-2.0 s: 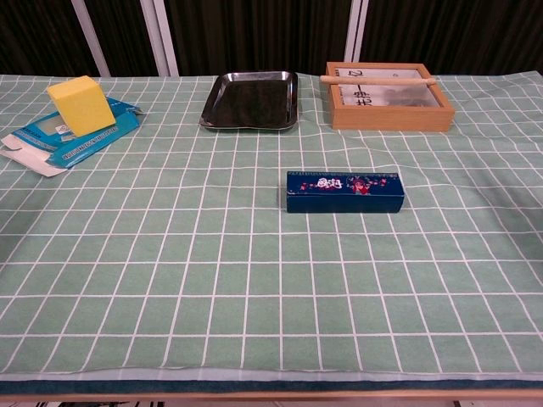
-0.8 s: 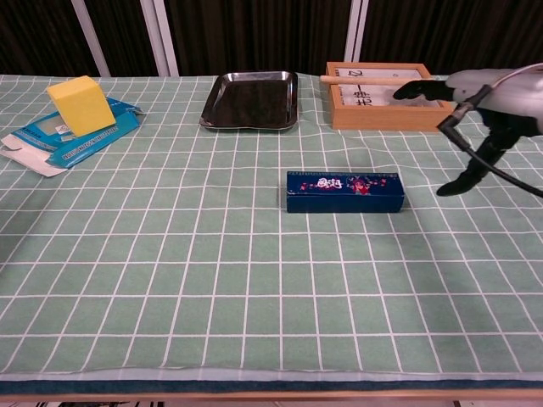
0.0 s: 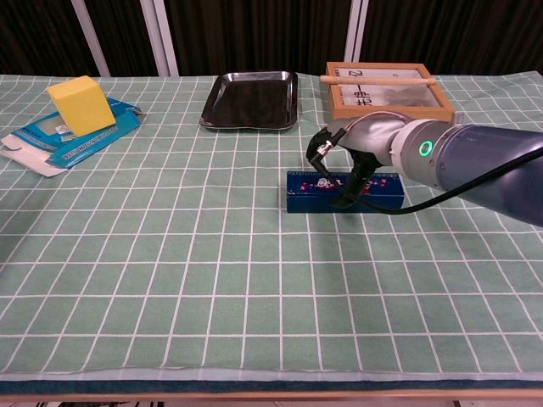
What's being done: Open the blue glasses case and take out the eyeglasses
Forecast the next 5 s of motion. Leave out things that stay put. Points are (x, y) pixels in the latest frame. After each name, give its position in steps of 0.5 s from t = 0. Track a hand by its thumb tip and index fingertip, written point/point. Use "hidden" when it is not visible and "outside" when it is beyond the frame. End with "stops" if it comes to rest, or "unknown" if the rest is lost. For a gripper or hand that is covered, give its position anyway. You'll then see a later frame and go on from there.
blue glasses case: (344, 192) (344, 192) (345, 192) (346, 192) (348, 190) (351, 188) (354, 185) (357, 183) (359, 182) (359, 178) (359, 175)
robot hand: (332, 203)/(311, 162) (323, 212)/(315, 170) (316, 208)/(311, 171) (320, 206)/(311, 172) (324, 204)/(313, 170) (328, 201)/(316, 168) (331, 199)/(320, 166) (334, 192)/(324, 163) (335, 177)/(325, 157) (354, 171)/(337, 149) (379, 145)/(359, 125)

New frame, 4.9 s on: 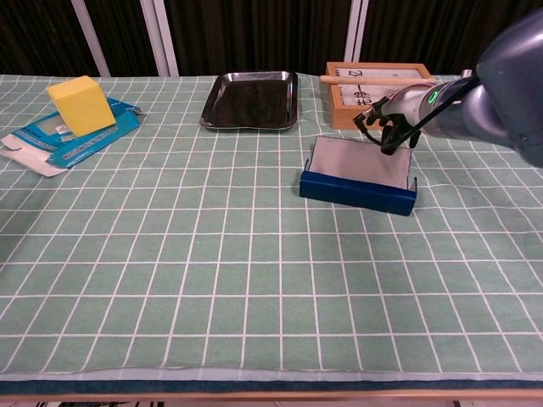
blue glasses case: (359, 175) (359, 178) (359, 178) (357, 181) (341, 193) (324, 222) (337, 237) (367, 245) (396, 251) (425, 251) (442, 247)
black wire-frame eyeglasses: hidden hidden hidden hidden hidden (345, 237) (365, 240) (392, 241) (419, 238) (439, 229) (445, 222)
robot hand: (384, 151)/(359, 129) (362, 122)/(360, 108) (373, 162)/(357, 117) (351, 204)/(341, 167) (341, 230)/(324, 197) (358, 262)/(334, 236) (393, 266)/(370, 248) (429, 262)/(406, 250) (462, 258)/(441, 246) (491, 246)/(472, 235) (506, 239)/(491, 228)

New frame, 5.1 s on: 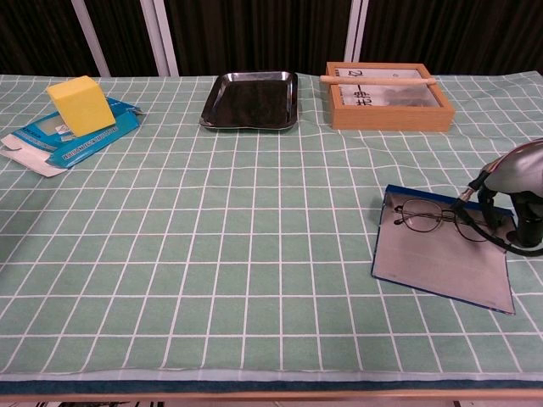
blue glasses case: (445, 247) (445, 247) (445, 247) (449, 242) (455, 236) (455, 236) (455, 236) (455, 236) (455, 236) (457, 238) (458, 239)
black wire-frame eyeglasses: (446, 220) (446, 220) (446, 220) (446, 215) (445, 209) (445, 209) (445, 209) (445, 209) (445, 209) (448, 211) (450, 212)
robot hand: (508, 237)/(494, 227) (501, 231)/(490, 222) (503, 235)/(492, 226) (497, 233)/(484, 226) (494, 226)/(478, 211) (486, 198)/(467, 169) (479, 192)/(464, 169) (458, 196)/(448, 182) (445, 195)/(437, 184) (448, 197)/(442, 187) (451, 199)/(444, 189)

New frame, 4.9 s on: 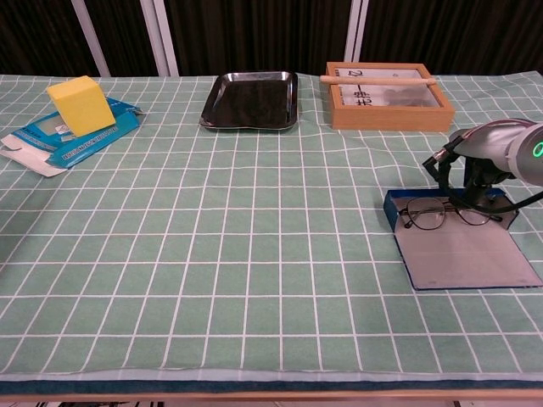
blue glasses case: (458, 239) (459, 240) (460, 240) (459, 239) (448, 238) (432, 229) (415, 212) (393, 186) stops
black wire-frame eyeglasses: (450, 212) (450, 212) (453, 213) (451, 211) (440, 210) (427, 199) (412, 182) (393, 158) (392, 162) (397, 177) (416, 222)
robot hand: (451, 199)/(444, 189) (451, 200)/(444, 190) (453, 201)/(446, 190) (451, 199)/(444, 189) (440, 197)/(434, 186) (427, 186)/(420, 176) (412, 171)/(407, 160) (393, 151)/(389, 135) (393, 151)/(388, 134) (393, 152)/(388, 133) (396, 157)/(390, 136)

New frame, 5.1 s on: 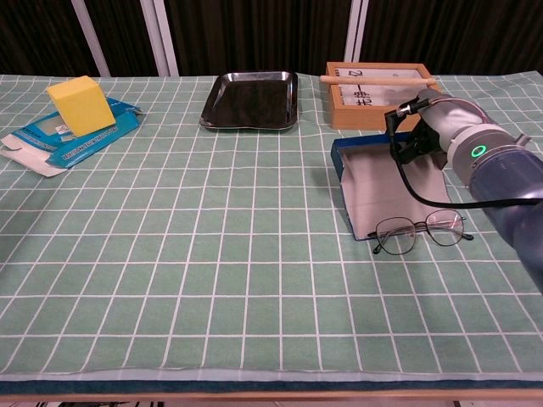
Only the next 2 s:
blue glasses case: (393, 184) (389, 170) (382, 159) (368, 158) (368, 159)
robot hand: (397, 158)/(390, 137) (391, 143)/(385, 125) (384, 132)/(379, 114) (376, 127)/(374, 108) (381, 124)/(391, 106)

